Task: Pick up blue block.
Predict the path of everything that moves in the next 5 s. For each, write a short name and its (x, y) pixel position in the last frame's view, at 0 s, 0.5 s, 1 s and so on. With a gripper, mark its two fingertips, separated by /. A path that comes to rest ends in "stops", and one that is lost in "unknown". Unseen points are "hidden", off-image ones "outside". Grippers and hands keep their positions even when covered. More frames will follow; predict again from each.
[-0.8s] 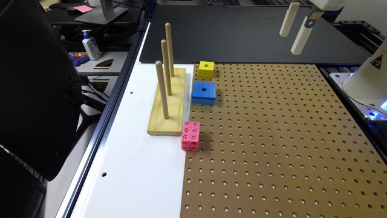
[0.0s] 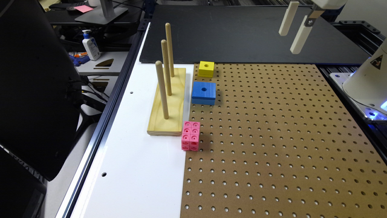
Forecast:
robot gripper: (282, 34)/(294, 53) (279, 31)/(291, 50) (260, 33)/(269, 52) (248, 34)/(255, 53) (236, 35)/(242, 53) (229, 35)/(235, 54) (225, 40)/(230, 58) (221, 45)/(225, 63) (216, 48)/(219, 67) (212, 58)/(214, 78) (207, 71)/(208, 90)

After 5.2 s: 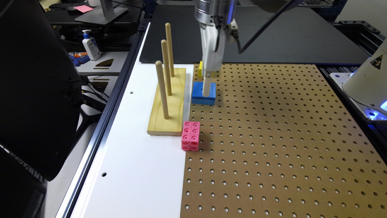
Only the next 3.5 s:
blue block: (204, 93) (204, 93) (204, 93) (204, 93) (205, 93) (204, 88) (204, 77) (207, 58)
robot gripper: (205, 75)/(206, 95) (200, 77)/(200, 97) (201, 78)/(202, 98) (203, 84)/(203, 104) (204, 88)/(204, 107) (203, 84)/(203, 101) (202, 74)/(203, 91) (205, 55)/(206, 72)

